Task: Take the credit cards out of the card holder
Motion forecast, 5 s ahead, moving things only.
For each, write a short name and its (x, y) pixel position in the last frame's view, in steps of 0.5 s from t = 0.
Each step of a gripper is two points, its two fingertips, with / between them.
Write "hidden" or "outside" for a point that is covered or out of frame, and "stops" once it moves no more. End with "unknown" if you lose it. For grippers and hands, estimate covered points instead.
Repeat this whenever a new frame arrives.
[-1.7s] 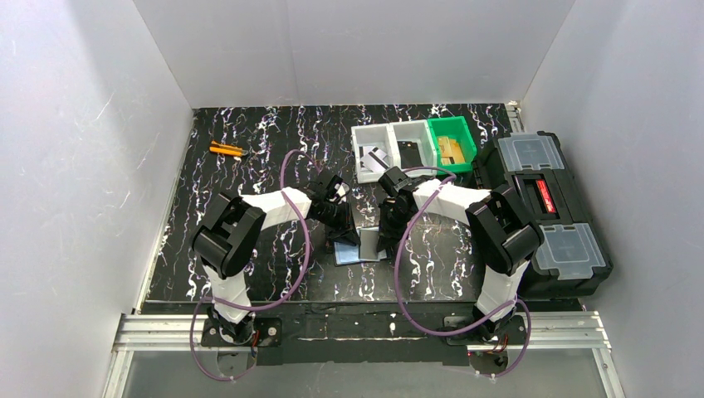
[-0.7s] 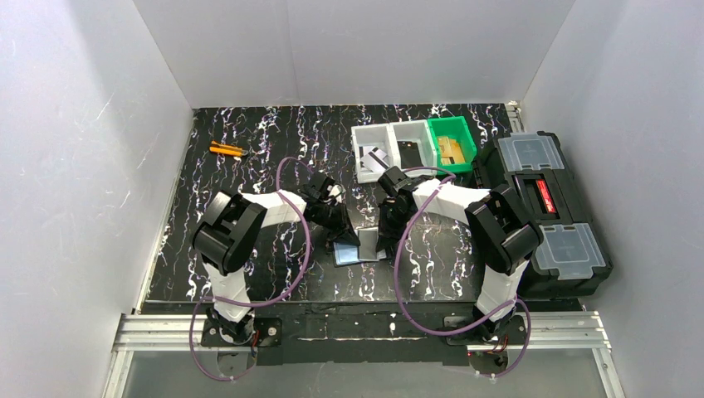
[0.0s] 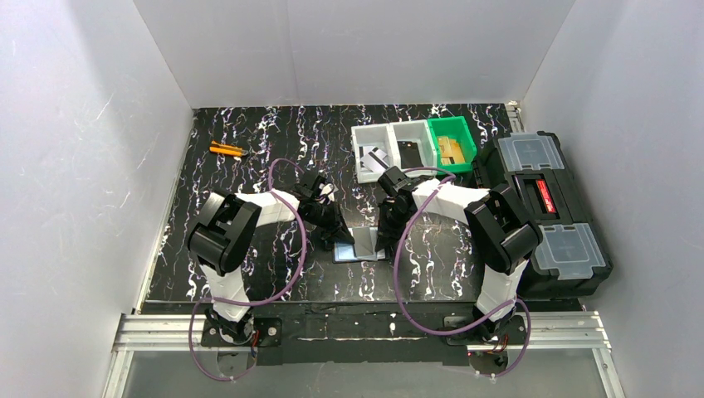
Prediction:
first black credit card: (364, 242) (364, 242) (364, 242) (363, 242) (356, 242) (349, 243) (343, 241) (344, 229) (348, 212) (352, 196) (353, 197)
left gripper: (351, 244)/(354, 241) (351, 245)/(355, 242) (352, 246)/(355, 242) (352, 246)/(355, 243) (346, 247)/(349, 244) (340, 246)/(343, 243) (334, 242)/(337, 239) (335, 229)/(338, 226) (338, 213)/(340, 210) (342, 197)/(343, 194) (339, 203)/(346, 191)
right gripper: (377, 250)/(388, 254) (377, 250)/(388, 254) (377, 250)/(388, 254) (377, 250)/(388, 254) (377, 250)/(388, 254) (377, 249)/(388, 254) (370, 237)/(387, 245) (363, 222)/(378, 232) (356, 205)/(367, 218) (349, 189)/(356, 203) (349, 196)/(352, 202)

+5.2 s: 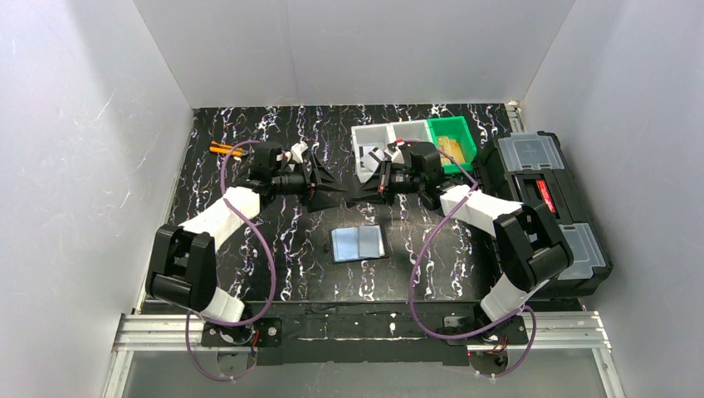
first black credit card: (353, 198) (379, 163) (415, 134) (411, 139) (410, 148) (409, 154) stops
left gripper: (338, 206)/(348, 190) (322, 211)/(342, 194) (318, 217)/(339, 202) (316, 217)/(338, 203) (314, 217)/(336, 204) (317, 220)/(340, 210) (333, 233)/(360, 231) (345, 238)/(371, 244) (348, 239)/(374, 248) (353, 241)/(374, 249) (358, 243)/(364, 245)
right gripper: (350, 198)/(352, 201) (380, 167)/(383, 171) (414, 140)/(418, 143) (409, 142)/(416, 145) (407, 138)/(422, 144) (407, 141)/(428, 150) (415, 167)/(440, 180) (423, 186)/(449, 196) (422, 189)/(449, 199) (421, 192)/(448, 203) (412, 203)/(437, 216)

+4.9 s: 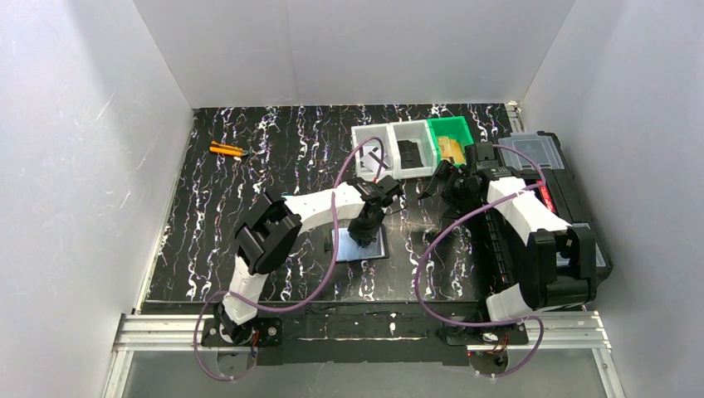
left gripper: (359, 243)/(365, 245) (356, 243)/(362, 245) (356, 243)/(362, 245) (356, 243)/(362, 245) (355, 242)/(361, 244) (333, 226)/(344, 228) (328, 226)/(340, 226) (323, 225)/(336, 225) (328, 224)/(341, 224) (346, 230)/(358, 228) (356, 239)/(366, 236)
right gripper: (419, 198)/(445, 211) (390, 218)/(413, 232) (379, 230)/(396, 241) (371, 238)/(385, 247) (371, 242)/(381, 246) (365, 235)/(372, 237) (354, 233)/(362, 237) (342, 231)/(353, 236) (344, 228)/(357, 232) (361, 229)/(375, 236) (370, 236)/(383, 243)

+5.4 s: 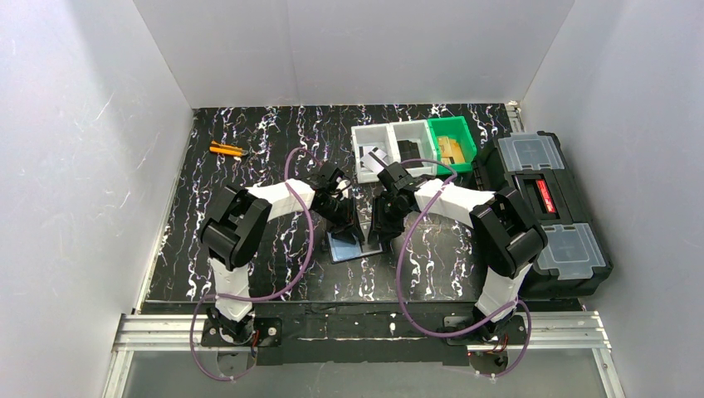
second black credit card: (370, 239) (367, 239) (365, 239) (363, 240) (362, 240) (361, 240) (360, 240) (353, 239) stops
left gripper: (355, 243)/(364, 241) (357, 244)/(364, 241) (356, 244)/(362, 241) (355, 244)/(361, 242) (353, 244)/(358, 241) (350, 243)/(355, 241) (349, 243)/(352, 241) (342, 242)/(346, 239) (343, 243)/(347, 239) stops

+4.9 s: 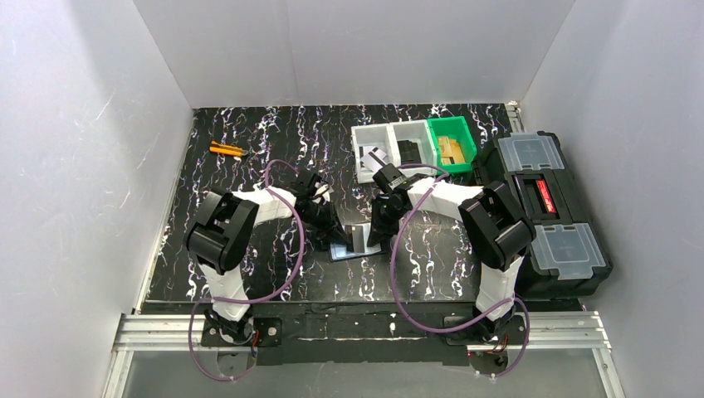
second black credit card: (354, 239) (346, 237) (338, 233) (338, 223) (342, 210) (355, 194) (359, 187) (363, 182) (384, 168) (406, 153) (414, 145)
left gripper: (349, 246)/(352, 242) (342, 242)/(345, 238) (335, 237)/(338, 234) (334, 227)/(337, 223) (336, 213)/(339, 209) (349, 197)/(351, 194) (353, 194)/(354, 190) (355, 194)/(356, 189) (344, 201)/(354, 193) (332, 208)/(351, 197) (327, 212)/(349, 200)
right gripper: (368, 245)/(384, 248) (368, 245)/(384, 248) (368, 245)/(384, 248) (366, 233)/(386, 237) (362, 207)/(390, 215) (361, 192)/(385, 207) (361, 190)/(374, 201) (362, 191)/(364, 195) (383, 177)/(386, 180) (404, 162)/(407, 165) (411, 153)/(415, 156)

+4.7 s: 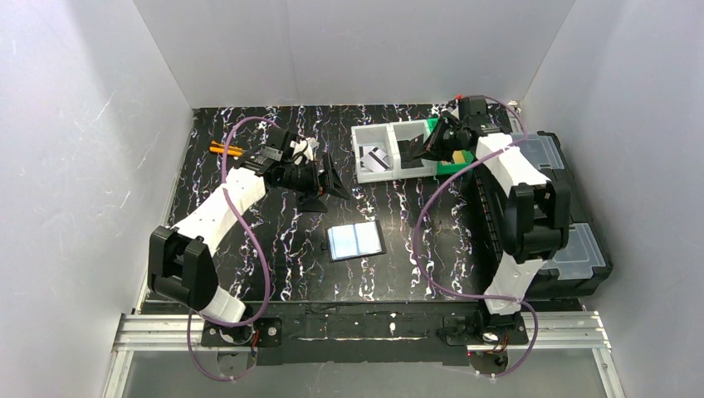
left gripper: (327, 211)/(350, 199) (327, 212)/(349, 200) (326, 213)/(348, 201) (321, 218)/(345, 211) (316, 223)/(343, 222) (311, 229)/(340, 233) (317, 243)/(337, 241) (321, 248)/(336, 244) stops
right gripper: (414, 155)/(417, 158) (408, 151)/(413, 154) (405, 152)/(417, 160) (397, 174)/(413, 183) (388, 198)/(409, 207) (379, 221)/(405, 231) (371, 227)/(395, 236) (363, 230)/(384, 243) (355, 226)/(375, 243) (348, 218)/(366, 236) (342, 214)/(358, 232)

